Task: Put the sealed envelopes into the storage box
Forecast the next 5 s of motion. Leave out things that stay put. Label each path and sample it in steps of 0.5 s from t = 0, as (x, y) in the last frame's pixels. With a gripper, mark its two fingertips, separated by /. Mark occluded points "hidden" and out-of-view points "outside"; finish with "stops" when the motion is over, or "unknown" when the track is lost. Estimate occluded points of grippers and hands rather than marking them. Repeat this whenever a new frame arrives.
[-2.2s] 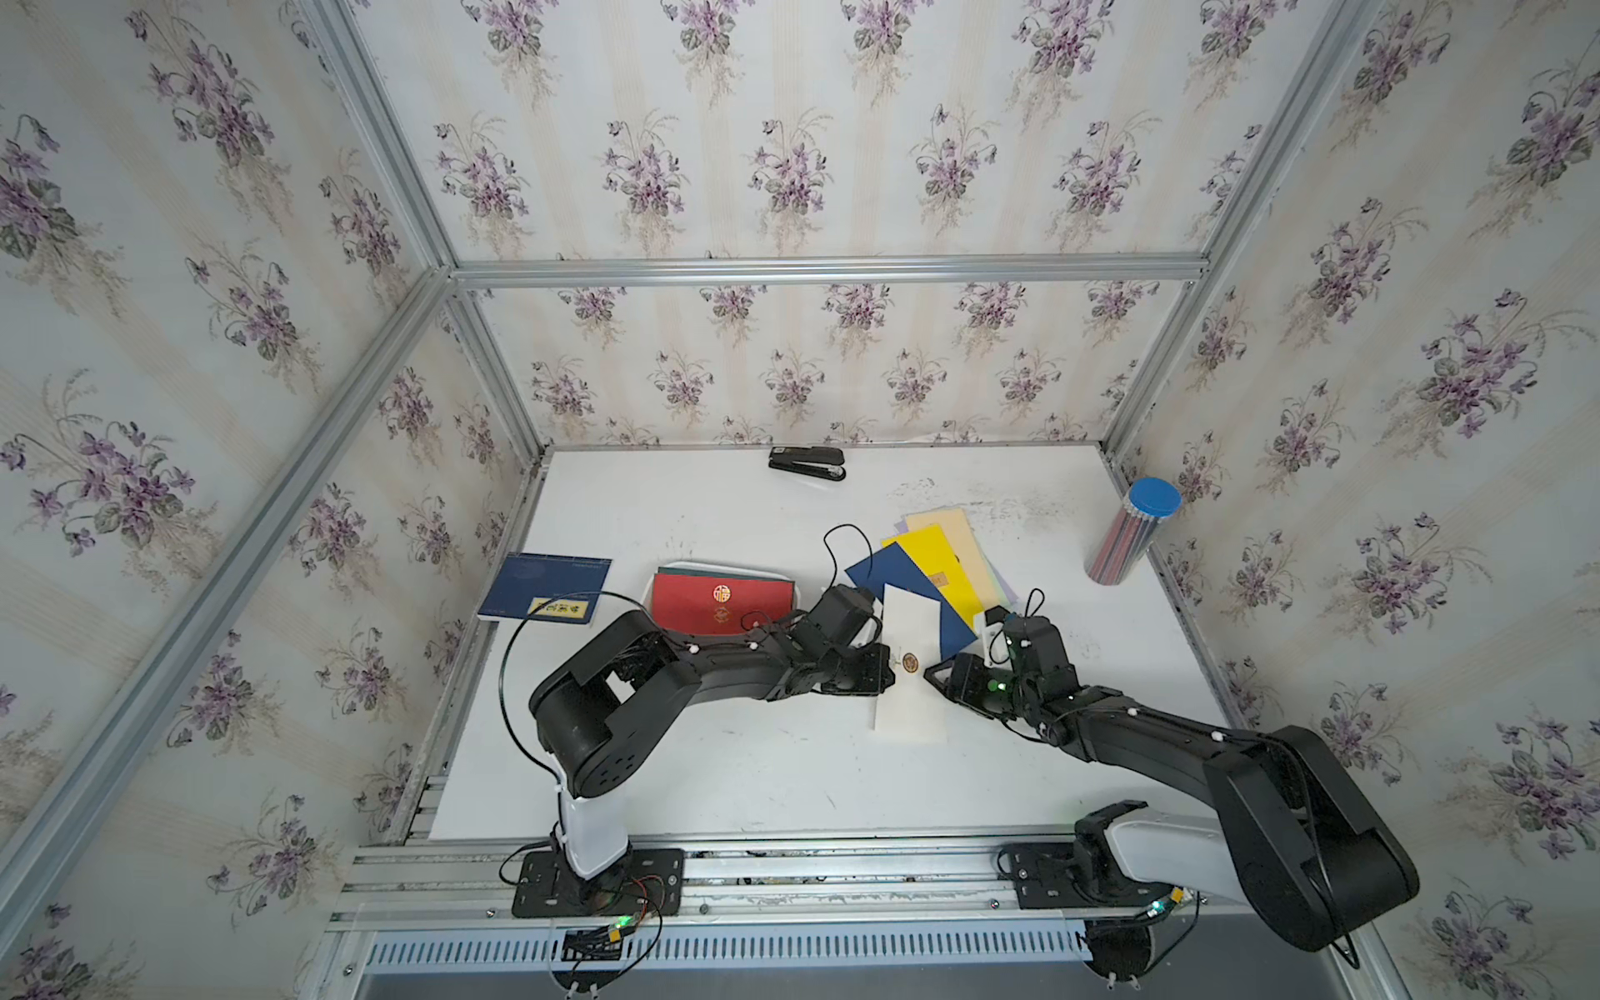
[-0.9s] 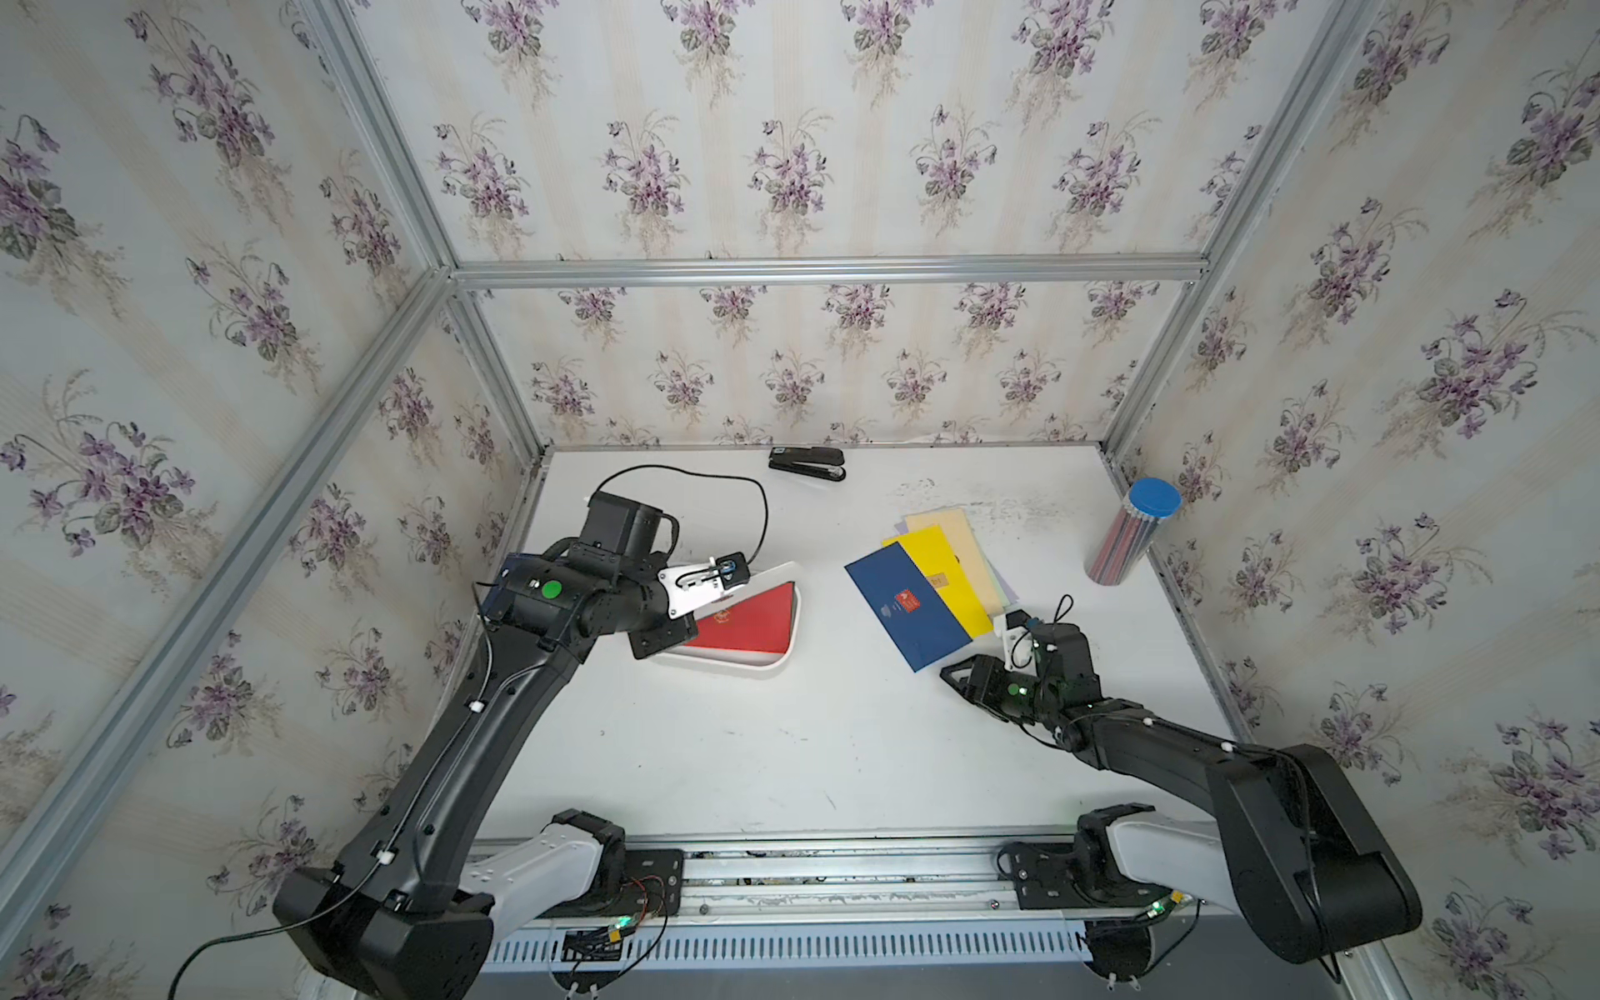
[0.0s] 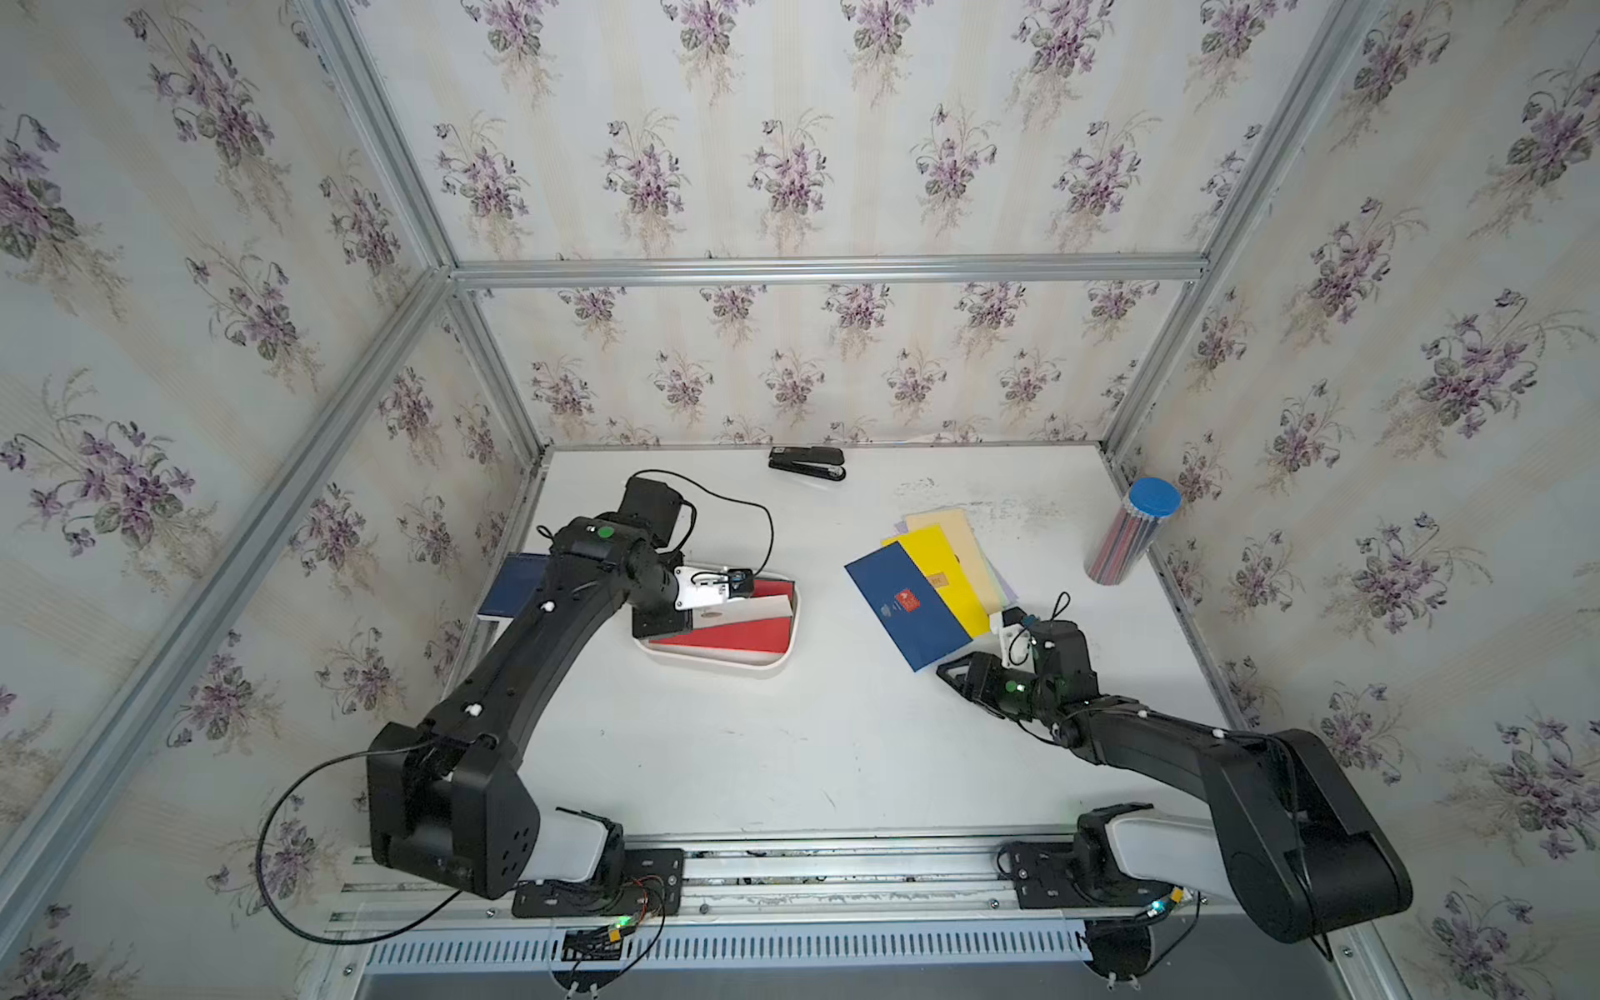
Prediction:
white storage box: (720, 618) (717, 618) (717, 618) (717, 618) (717, 618) (720, 620) (742, 622) (773, 602) stops
white envelope with seal: (712, 615) (714, 629) (720, 618) (720, 618) (720, 618) (722, 620) (739, 624) (772, 602) stops
robot's left gripper: (686, 613)/(686, 614) (685, 599)/(685, 618) (678, 534)/(688, 556) (585, 558)/(633, 557) (587, 606)/(634, 595) (581, 607)/(629, 595) (580, 610)/(628, 598) (580, 613)/(628, 601) (567, 618)/(634, 595) (596, 623)/(657, 602) (602, 622)/(661, 602)
robot's right gripper: (939, 672)/(956, 682) (936, 670)/(952, 680) (936, 669)/(952, 679) (882, 651)/(906, 655) (784, 603)/(814, 603) (784, 622)/(806, 621) (816, 607)/(820, 607) (845, 597)/(851, 598) (884, 542)/(913, 548) (913, 471)/(946, 479) (915, 495)/(945, 502)

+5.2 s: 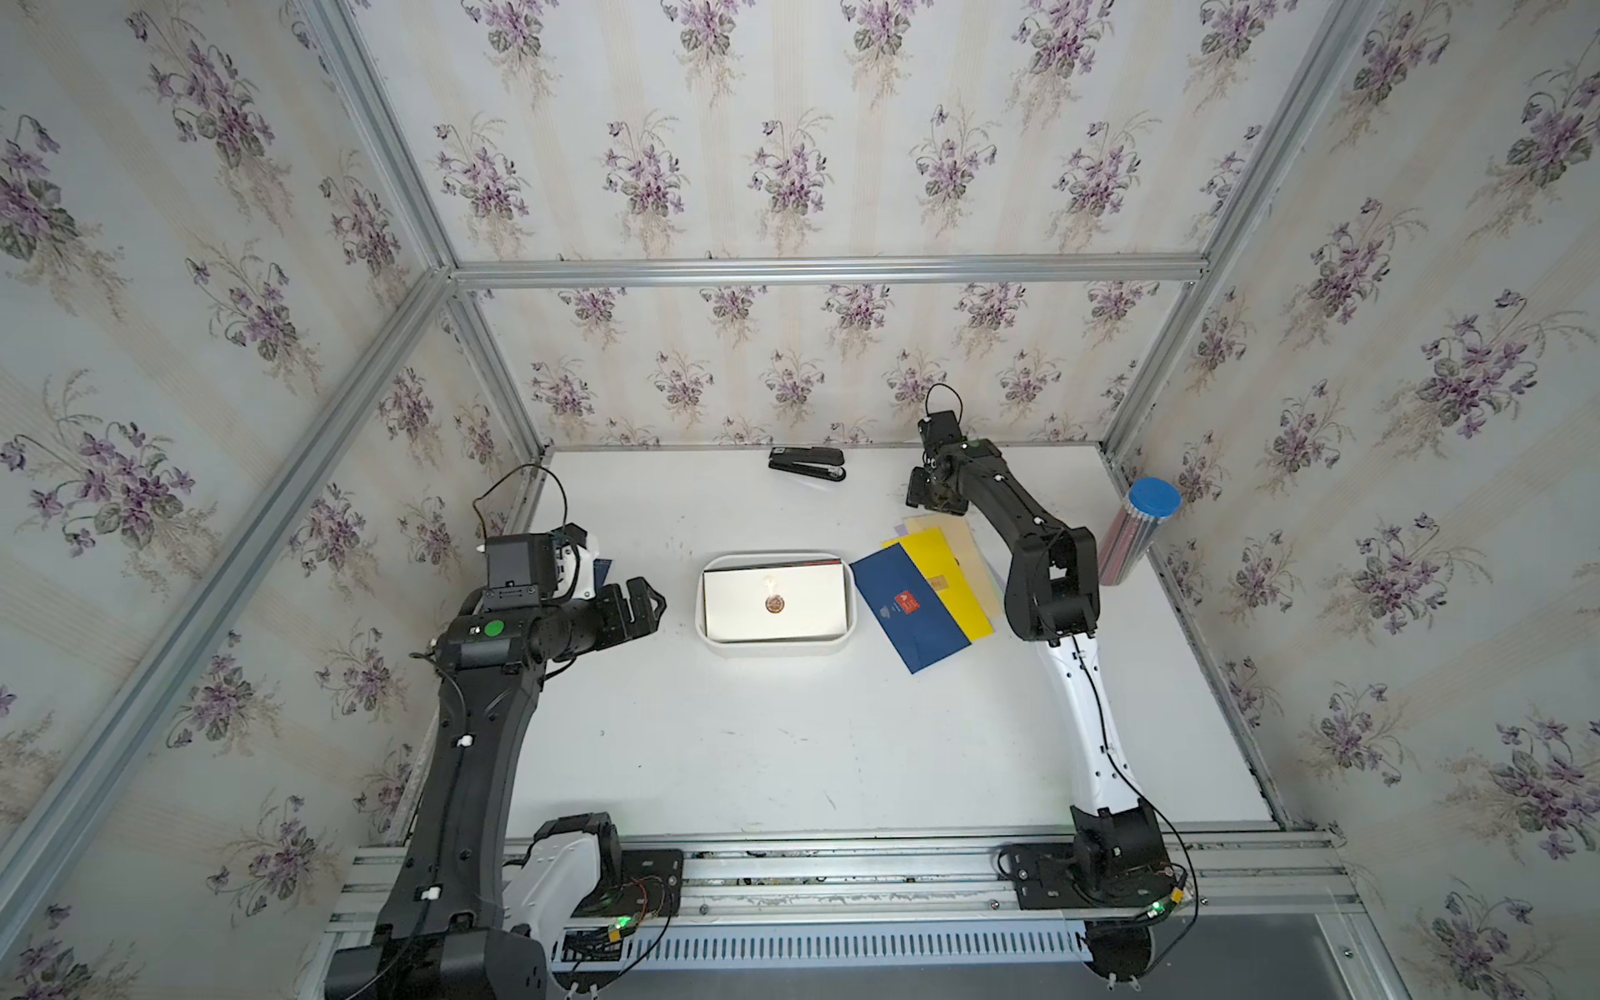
dark blue envelope: (910, 605) (887, 658) (871, 698) (868, 707) (872, 706) (886, 699) (898, 681) (896, 640) (885, 640) (880, 645) (866, 629)
yellow envelope: (935, 587) (926, 664) (919, 723) (917, 737) stops
tan envelope: (952, 575) (945, 650) (939, 705) stops
lavender envelope: (957, 572) (950, 649) (942, 707) (937, 720) stops
robot's left gripper: (603, 622)/(662, 602) (609, 622)/(668, 602) (664, 639)/(713, 630) (765, 743)/(815, 753) (813, 733)/(857, 738) (847, 736)/(883, 739) (835, 722)/(880, 728) (832, 653)/(871, 660) (851, 647)/(875, 658) (836, 646)/(864, 659) (861, 647)/(862, 648)
robot's right gripper: (915, 500)/(944, 505) (917, 569)/(947, 575) (916, 625)/(948, 631) (930, 666)/(960, 675) (899, 709)/(924, 719) (884, 706)/(905, 716) (905, 692)/(907, 693) (906, 650)/(907, 650) (896, 664)/(896, 663) stops

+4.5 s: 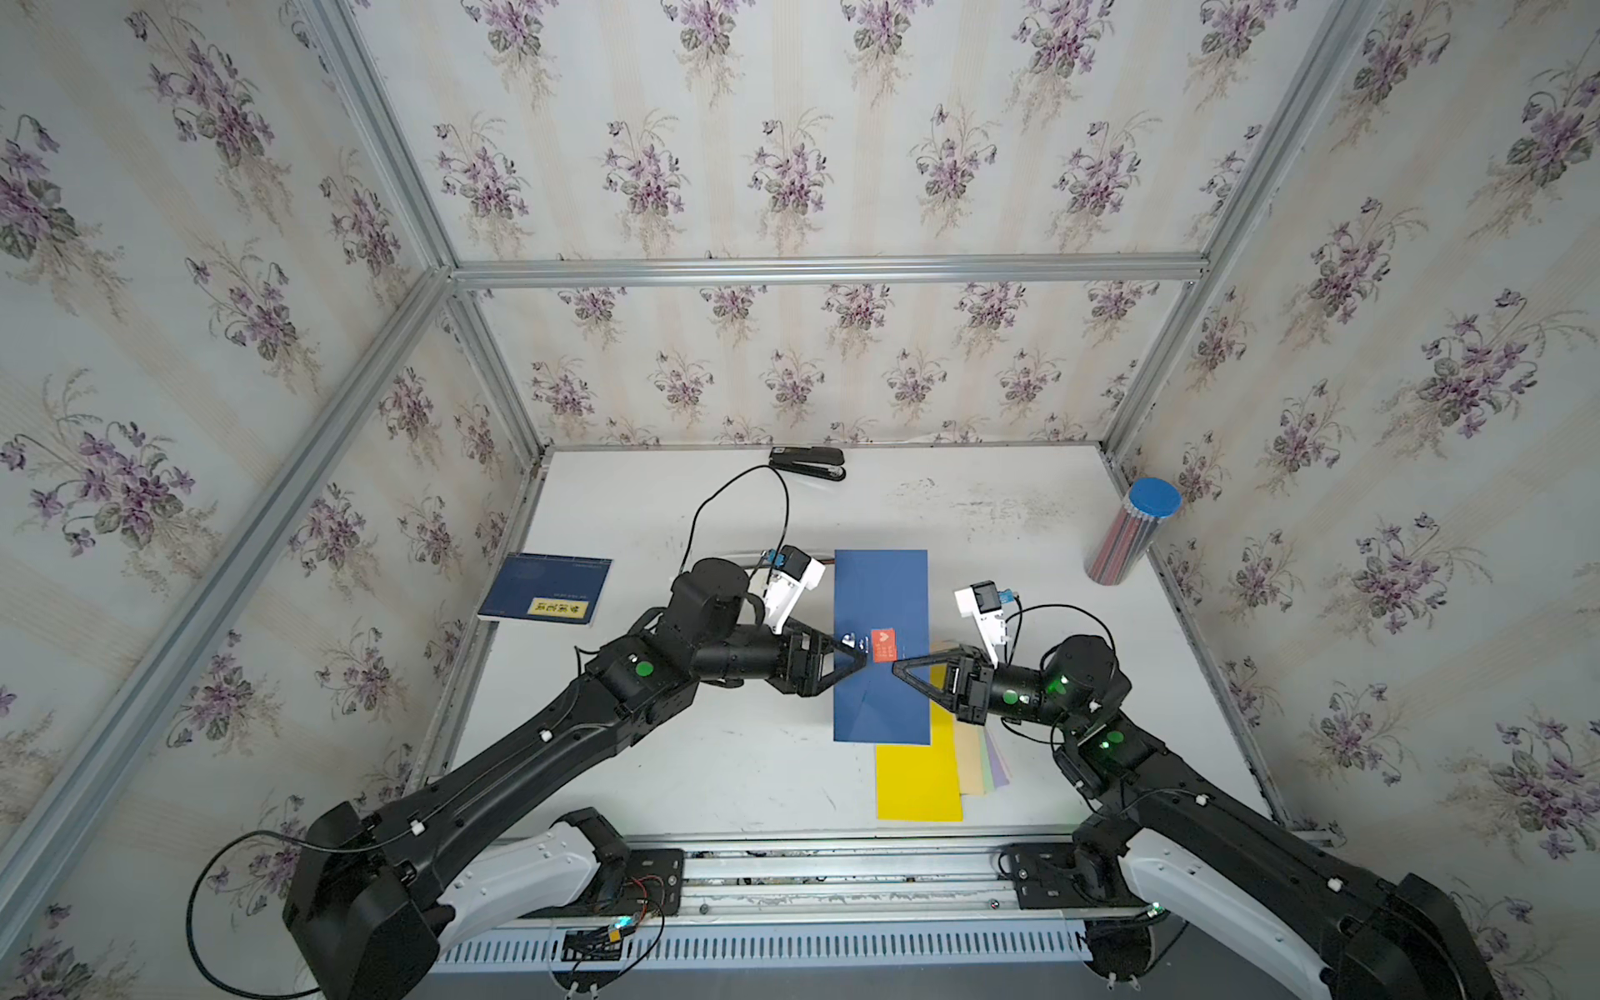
dark blue envelope: (880, 645) (869, 632) (822, 595) (773, 591) stops
robot's left gripper: (837, 645)/(865, 659) (861, 647)/(863, 648) (812, 590)/(814, 591) (768, 585)/(768, 587) (782, 589)/(782, 590) (768, 601)/(768, 602) (772, 581)/(772, 595) (736, 516)/(757, 542) (798, 703)/(826, 716) (881, 756)/(900, 763) (898, 761)/(916, 766)
robot's right gripper: (895, 666)/(895, 665) (893, 667)/(893, 667) (912, 642)/(924, 636) (921, 656)/(936, 652) (922, 660)/(938, 655) (921, 662)/(937, 658) (921, 662)/(937, 658) (923, 655)/(942, 654) (931, 694)/(952, 701) (931, 711)/(953, 720) (926, 713)/(941, 720)

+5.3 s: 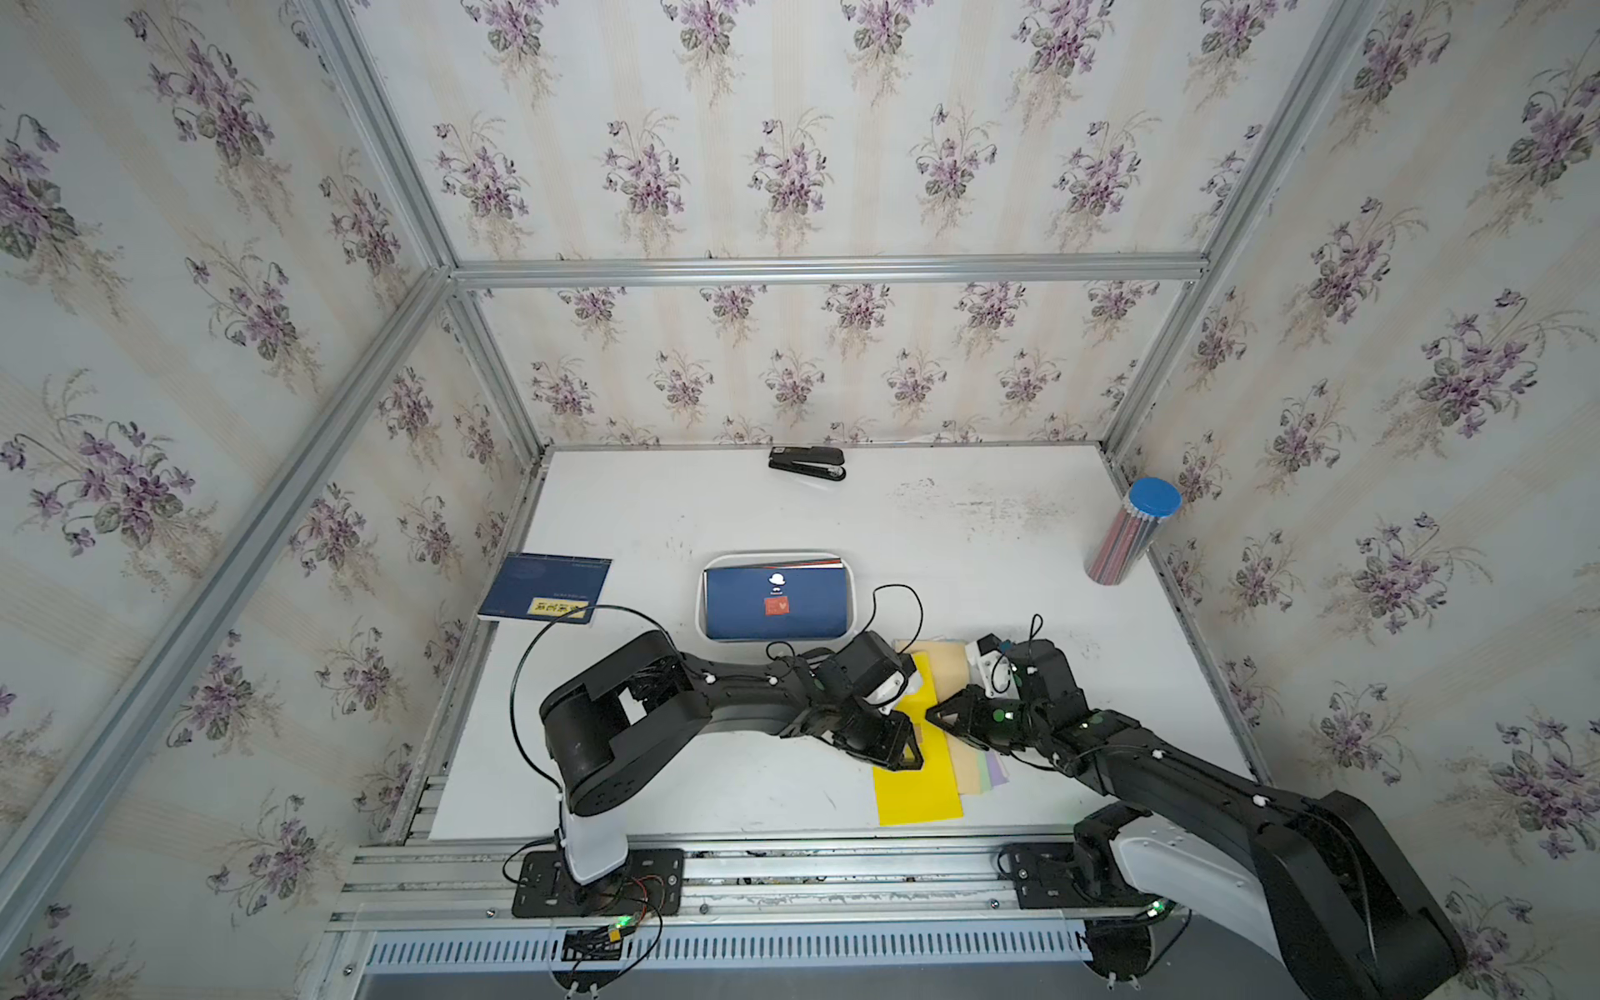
yellow envelope: (910, 737) (903, 702) (888, 652) (875, 645) (835, 596) (774, 581) (779, 594) (775, 599) stops
robot's left gripper: (904, 761)/(921, 766) (884, 695)/(915, 706) (828, 661)/(860, 666) (856, 652)/(874, 654) (828, 600)/(829, 601) (769, 574)/(770, 575) (776, 587)/(776, 588) (763, 602)/(763, 603) (754, 547)/(758, 571) (713, 564)/(756, 587) (679, 642)/(737, 643)
robot's right gripper: (927, 716)/(931, 718) (923, 678)/(924, 679) (919, 633)/(919, 633) (915, 638)/(915, 639) (914, 634)/(922, 638) (924, 659)/(937, 660) (928, 664)/(941, 664) (929, 665)/(942, 667) (927, 668)/(941, 670) (941, 668)/(963, 675) (947, 694)/(970, 702)

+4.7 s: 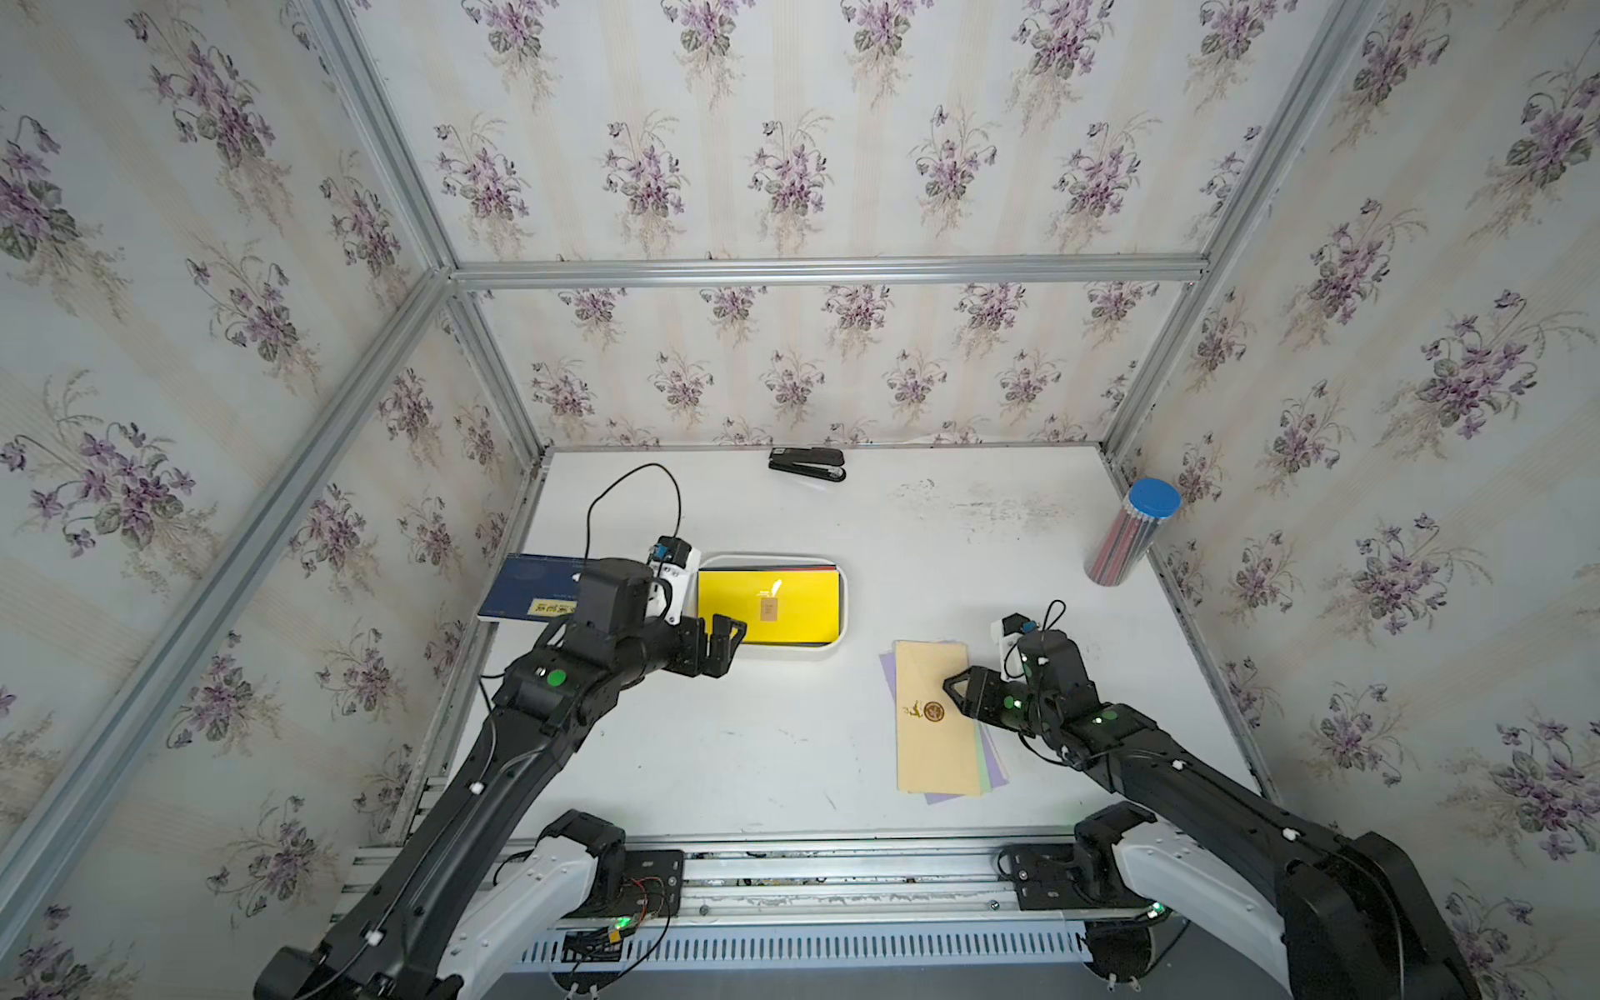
tan envelope: (937, 715) (937, 715) (937, 715) (937, 715) (938, 717) (940, 720) (948, 717) (950, 713) (945, 711) (905, 650) (810, 573)
robot's left gripper: (684, 614)/(743, 626) (730, 693)/(782, 699) (853, 737)/(900, 753) (896, 745)/(934, 757) (899, 743)/(939, 758) (904, 754)/(944, 771) (917, 744)/(957, 762) (926, 738)/(960, 746) (934, 726)/(937, 727) (895, 671)/(895, 671) (782, 597)/(782, 597)
robot's right gripper: (945, 683)/(968, 690) (946, 692)/(968, 701) (944, 691)/(966, 699) (942, 691)/(964, 699) (941, 690)/(963, 699) (940, 690)/(962, 698) (940, 689)/(961, 698) (940, 690)/(961, 698) (939, 688)/(960, 696) (954, 643)/(979, 648) (956, 648)/(981, 652)

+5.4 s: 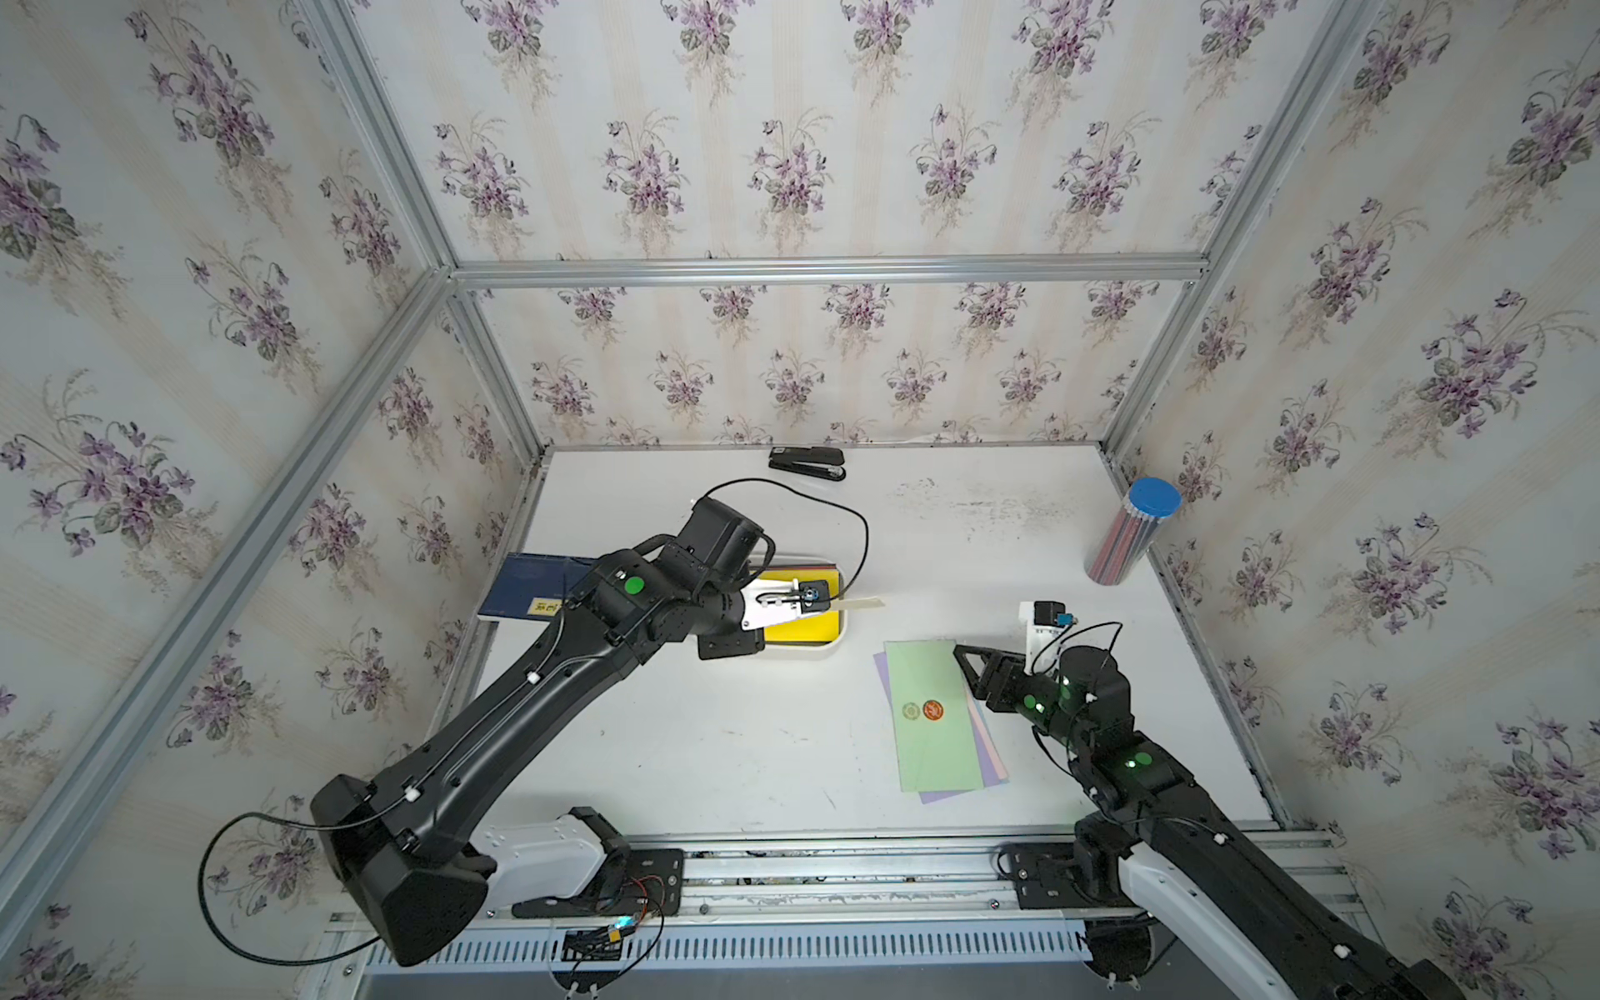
robot's left gripper: (759, 611)/(759, 612) (740, 598)/(740, 599) (735, 603)/(735, 603) (733, 546)/(738, 587) (617, 513)/(684, 531) (663, 589)/(711, 588) (796, 727)/(832, 745) (864, 739)/(899, 753) (889, 745)/(922, 758) (897, 743)/(930, 755) (914, 729)/(943, 738)
robot's right gripper: (957, 648)/(982, 651) (957, 649)/(981, 652) (955, 650)/(979, 655) (955, 650)/(979, 654) (960, 649)/(984, 656) (955, 684)/(975, 693) (951, 698)/(968, 707) stops

